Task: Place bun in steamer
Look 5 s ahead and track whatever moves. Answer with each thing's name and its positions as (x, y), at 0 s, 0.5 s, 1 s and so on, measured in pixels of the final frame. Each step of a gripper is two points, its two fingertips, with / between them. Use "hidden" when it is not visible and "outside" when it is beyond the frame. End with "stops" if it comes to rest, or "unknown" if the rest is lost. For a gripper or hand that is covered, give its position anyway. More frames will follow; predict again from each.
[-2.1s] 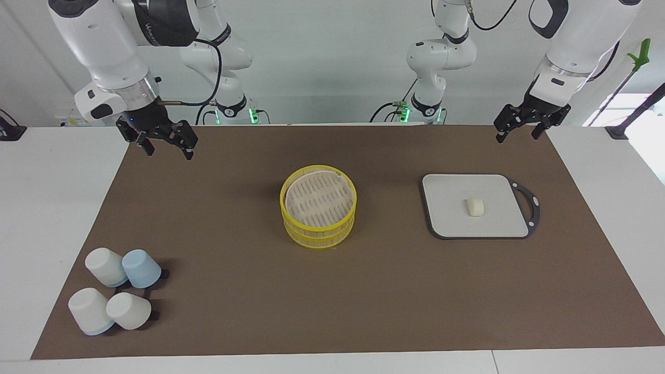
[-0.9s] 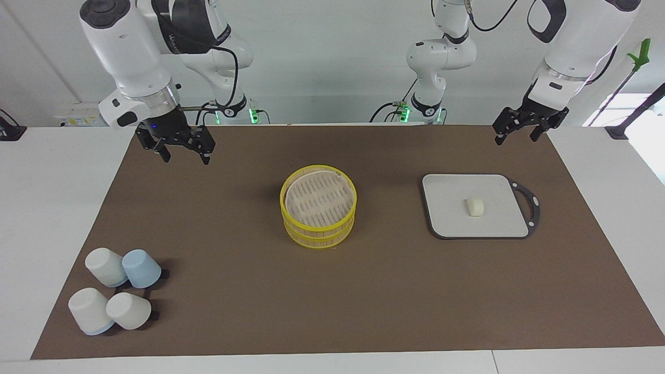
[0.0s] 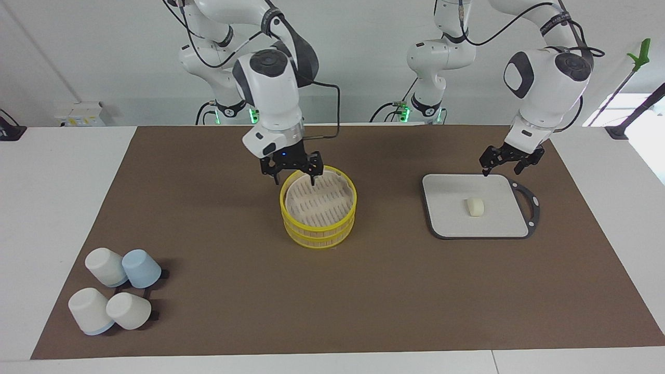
white bun: (475, 207) (475, 207) (475, 207) (475, 207) (476, 208) (476, 208) (484, 198) (494, 178) (499, 166) (500, 163) (465, 164)
yellow-rimmed steamer lid: (318, 201) (318, 201) (318, 201) (318, 201) (318, 201) (318, 201) (318, 201) (318, 200) (317, 200) (311, 190) (259, 189)
robot's left gripper: (486, 175)/(516, 173) (475, 180)/(504, 179) (468, 199)/(495, 198) (462, 204)/(488, 204) (468, 207)/(480, 207) (471, 207)/(477, 207) (476, 201)/(482, 201) (491, 168)/(498, 168) (494, 161)/(502, 161) (494, 161)/(501, 161) (464, 162)/(471, 162)
robot's right gripper: (280, 183)/(312, 184) (330, 190)/(360, 194) (334, 201)/(364, 205) (335, 198)/(364, 200) (336, 197)/(365, 195) (337, 197)/(362, 196) (343, 194)/(364, 192) (344, 195)/(361, 194) (351, 196)/(354, 196) (347, 188)/(350, 188) (301, 177)/(304, 177)

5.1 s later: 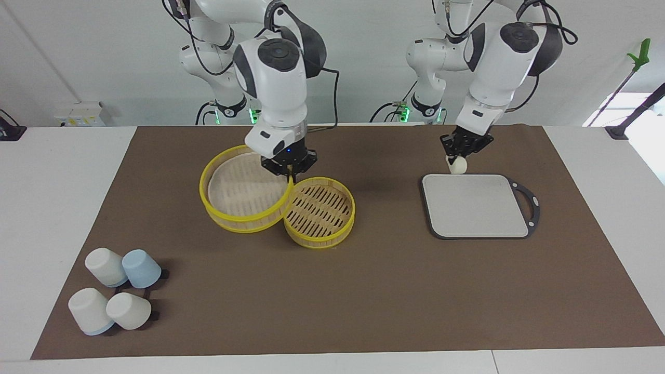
white bun: (457, 164) (387, 176) (345, 191) (325, 202) (322, 209) (320, 209) (320, 209) (320, 209) hidden hidden hidden
yellow-rimmed steamer lid: (247, 189) (184, 207) (168, 208) (166, 206) (167, 206) (168, 206) (186, 201) (264, 181) (302, 193) (315, 193) (315, 195)
robot's left gripper: (450, 163)/(457, 162) (379, 175)/(386, 174) (338, 189)/(345, 188) (318, 202)/(325, 201) (314, 207)/(330, 205) (317, 200)/(346, 195) (387, 174)/(418, 165) (470, 153)/(503, 147) (483, 144)/(516, 141) (479, 145)/(511, 144) (482, 150)/(513, 149)
robot's right gripper: (287, 182)/(290, 182) (221, 197)/(225, 197) (212, 195)/(216, 194) (210, 194)/(213, 194) (211, 194)/(214, 193) (211, 194)/(214, 193) (224, 193)/(228, 193) (307, 173)/(310, 173) (341, 184)/(344, 184) (348, 185)/(350, 185) (346, 190)/(349, 189)

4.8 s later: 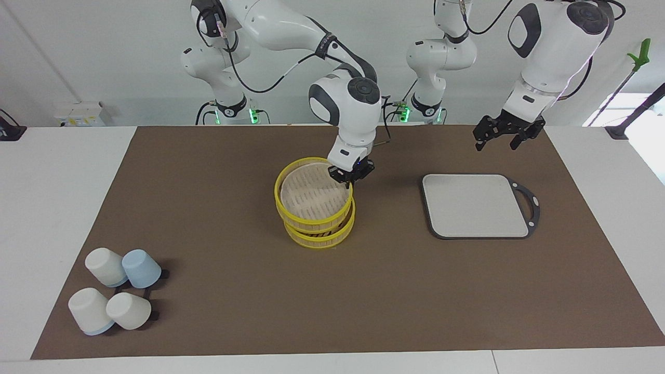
robot's right gripper: (347, 188)/(350, 187) (349, 189)/(352, 188) (356, 190)/(358, 189) (353, 193)/(356, 193) (352, 194)/(355, 193) (351, 194)/(354, 194) (347, 195)/(357, 193) (334, 196)/(362, 191) (262, 184)/(296, 187) (188, 165)/(224, 171) (169, 150)/(205, 156)

